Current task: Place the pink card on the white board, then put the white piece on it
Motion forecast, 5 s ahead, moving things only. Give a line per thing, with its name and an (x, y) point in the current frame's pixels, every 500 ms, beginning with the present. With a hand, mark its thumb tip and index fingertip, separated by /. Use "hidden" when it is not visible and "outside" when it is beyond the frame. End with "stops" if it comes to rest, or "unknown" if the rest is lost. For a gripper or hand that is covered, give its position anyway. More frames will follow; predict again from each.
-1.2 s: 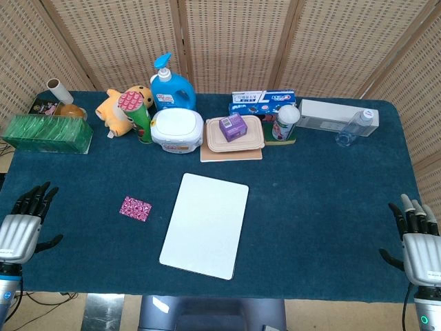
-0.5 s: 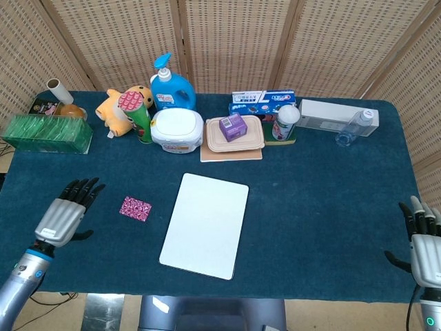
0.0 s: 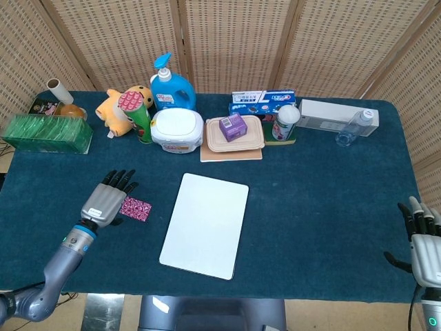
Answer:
pink patterned card: (135, 209) (135, 209) (135, 209) (135, 209) (135, 210) (137, 209) (158, 206) (198, 211) (206, 211) stops
left robot hand: (122, 221)/(137, 184) (127, 221)/(139, 187) (126, 221)/(139, 190) (126, 220)/(139, 192) (127, 219)/(136, 194) (129, 216)/(139, 193) (149, 214)/(160, 190) (190, 217)/(202, 193) (195, 221)/(212, 186) (166, 218)/(183, 179) (133, 215)/(144, 183)
right robot hand: (385, 253)/(399, 204) (384, 253)/(399, 204) (383, 252)/(398, 204) (384, 252)/(398, 203) (383, 252)/(397, 203) (382, 252)/(396, 203) (382, 252)/(396, 203) (384, 252)/(399, 202) (384, 252)/(400, 203) (381, 253)/(396, 204) (378, 255)/(390, 205)

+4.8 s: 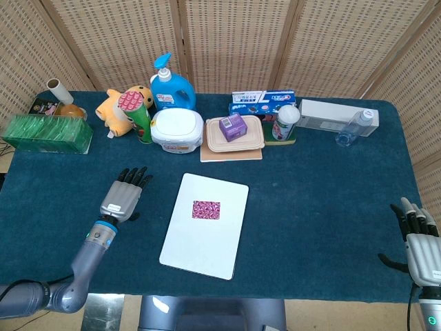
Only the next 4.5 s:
small white round piece: hidden (125, 208) (125, 208) (125, 208) (127, 208) (162, 205) (194, 209) (202, 209) stops
left robot hand: (139, 214)/(152, 177) (125, 217)/(132, 192) (124, 217)/(129, 196) (127, 214)/(130, 200) (129, 215)/(132, 202) (161, 215)/(169, 195) (193, 215)/(202, 200) (199, 217)/(211, 196) (182, 219)/(199, 178) (119, 219)/(126, 172)

